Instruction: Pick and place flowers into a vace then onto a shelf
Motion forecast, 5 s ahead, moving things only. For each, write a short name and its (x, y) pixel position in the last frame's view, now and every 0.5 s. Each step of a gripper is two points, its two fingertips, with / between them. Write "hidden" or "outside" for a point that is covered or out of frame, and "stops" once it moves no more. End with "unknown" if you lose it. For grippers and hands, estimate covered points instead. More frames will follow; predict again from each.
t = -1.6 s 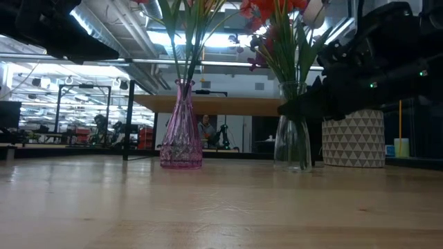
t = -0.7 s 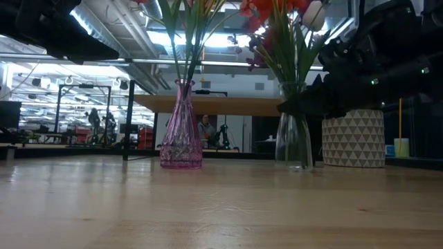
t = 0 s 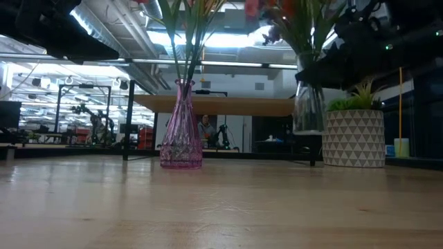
clear glass vase with flowers: (309, 95) (317, 73) (320, 55) (301, 55) (283, 55) (270, 63) (269, 75) (267, 80) stops
robot's right gripper: (295, 77)/(297, 81) (307, 53)/(309, 58) (312, 28)/(313, 34) (301, 0)/(304, 6) (275, 21)/(278, 26) (261, 48)/(265, 52) (260, 58)/(264, 62) (258, 67)/(263, 71) (256, 69)/(262, 74) (257, 65)/(266, 72) (269, 54)/(277, 63)

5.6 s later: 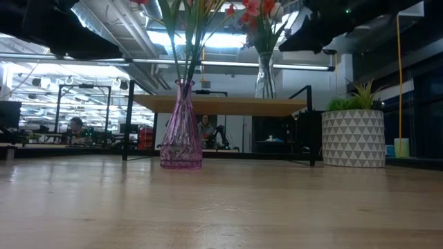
pink glass vase with flowers: (182, 127) (182, 127) (182, 127) (182, 127) (182, 127) (182, 127) (182, 126) (181, 122) (168, 99) (161, 63) (172, 43)
robot's left gripper: (121, 54)/(118, 51) (122, 55)/(118, 49) (129, 61)/(123, 52) (143, 76)/(141, 68) (167, 94)/(168, 90) (188, 99)/(190, 94) (188, 103)/(189, 100) (188, 100)/(188, 98) (173, 72)/(172, 69) (161, 39)/(160, 34) (174, 20)/(174, 17)
robot's right gripper: (280, 48)/(280, 48) (275, 37)/(275, 37) (288, 49)/(288, 49) (287, 48)/(287, 48) (283, 48)/(283, 48) (284, 50)/(284, 51) (285, 49)/(285, 49) (285, 50)/(285, 50) (285, 50)/(285, 50) (285, 50)/(285, 50) (282, 53)/(282, 53)

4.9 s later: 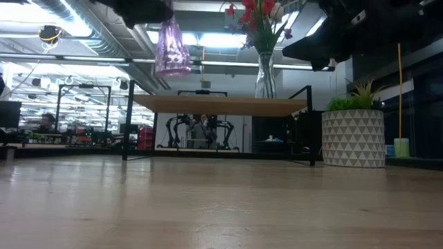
pink glass vase with flowers: (171, 41) (176, 53) (181, 65) (184, 77) stops
robot's left gripper: (171, 20)/(171, 16) (176, 36)/(178, 33) (176, 49)/(178, 47) (186, 59)/(189, 58) (185, 63)/(188, 62) (189, 67)/(192, 65) (186, 64)/(190, 62) (186, 65)/(189, 63) (186, 65)/(191, 62) (182, 60)/(188, 56) (163, 42)/(166, 38)

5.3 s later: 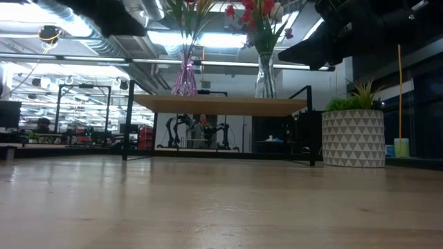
robot's left gripper: (147, 34)/(147, 32) (125, 36)/(125, 36) (122, 43)/(122, 43) (123, 48)/(123, 48) (124, 57)/(124, 57) stops
robot's right gripper: (279, 56)/(279, 56) (277, 48)/(277, 48) (289, 42)/(289, 42) (323, 22)/(323, 22) (329, 39)/(329, 39) (340, 54)/(340, 54) (342, 54)/(342, 54) (342, 54)/(342, 55) (342, 55)/(342, 55) (353, 42)/(352, 42) (353, 41)/(353, 41)

